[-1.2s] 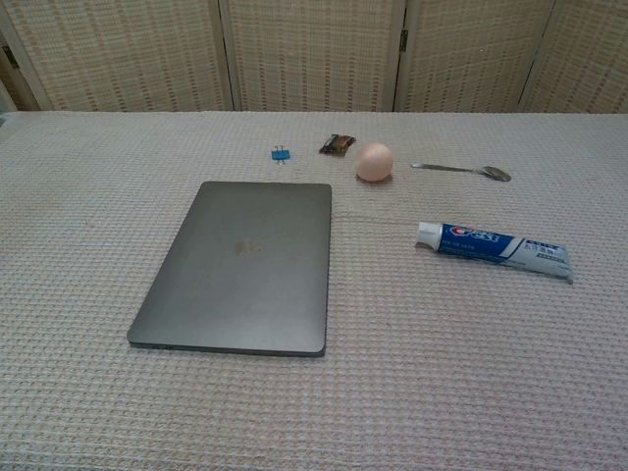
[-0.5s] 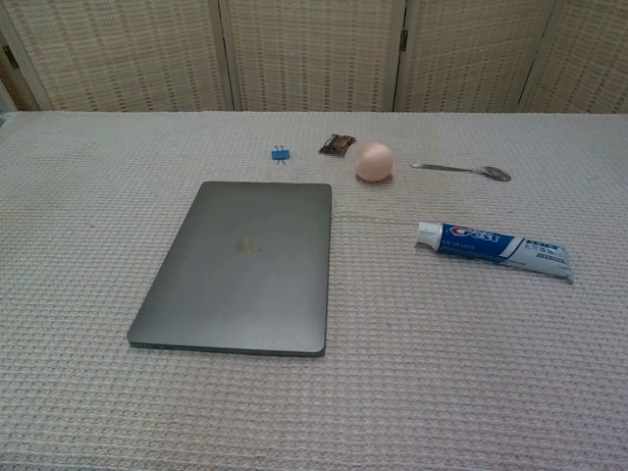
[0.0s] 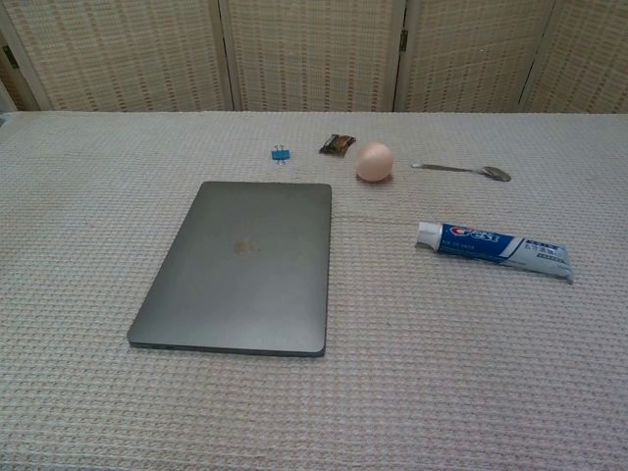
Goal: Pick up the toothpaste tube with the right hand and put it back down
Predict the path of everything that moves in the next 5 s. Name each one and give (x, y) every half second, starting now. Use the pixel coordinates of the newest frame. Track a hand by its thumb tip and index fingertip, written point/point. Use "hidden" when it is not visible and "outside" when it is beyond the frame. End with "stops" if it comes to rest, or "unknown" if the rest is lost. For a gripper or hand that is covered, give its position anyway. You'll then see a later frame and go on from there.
blue and white toothpaste tube: (494, 248) (494, 248) (492, 247) (491, 243) (491, 242) (491, 242) (486, 237) (445, 207) (361, 163) (290, 149) (276, 153)
left robot hand: outside outside outside outside outside outside outside outside (81, 164)/(89, 23) (166, 159)/(167, 27) (186, 158)/(180, 31)
right robot hand: outside (580, 223)/(541, 149) (531, 256)/(496, 180) (516, 258)/(483, 190) (497, 258)/(468, 211) (485, 256)/(467, 226) (474, 247)/(461, 224) (429, 217)/(414, 191) (348, 173)/(329, 144) (278, 156)/(262, 126) (261, 161)/(248, 129)

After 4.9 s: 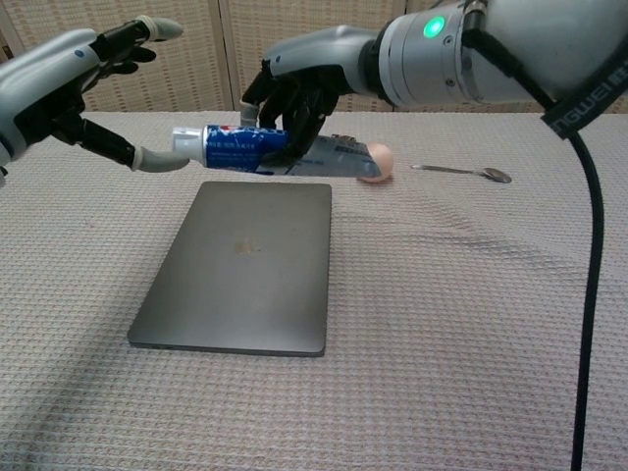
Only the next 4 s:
blue and white toothpaste tube: (276, 152) (275, 157) (273, 160) (269, 155) (267, 163) (328, 169) (425, 189) (452, 219) (446, 219)
left robot hand: (187, 160)/(182, 30) (182, 150)/(172, 33) (174, 147)/(161, 32) (154, 106)/(158, 22) (163, 102)/(169, 16) (136, 107)/(140, 17) (76, 124)/(81, 34) (31, 148)/(39, 61) outside
right robot hand: (262, 160)/(248, 129) (259, 166)/(246, 132) (258, 168)/(245, 133) (256, 166)/(243, 132) (251, 171)/(237, 137) (313, 177)/(297, 145) (418, 184)/(394, 160) (469, 183)/(427, 171) (580, 155)/(530, 75)

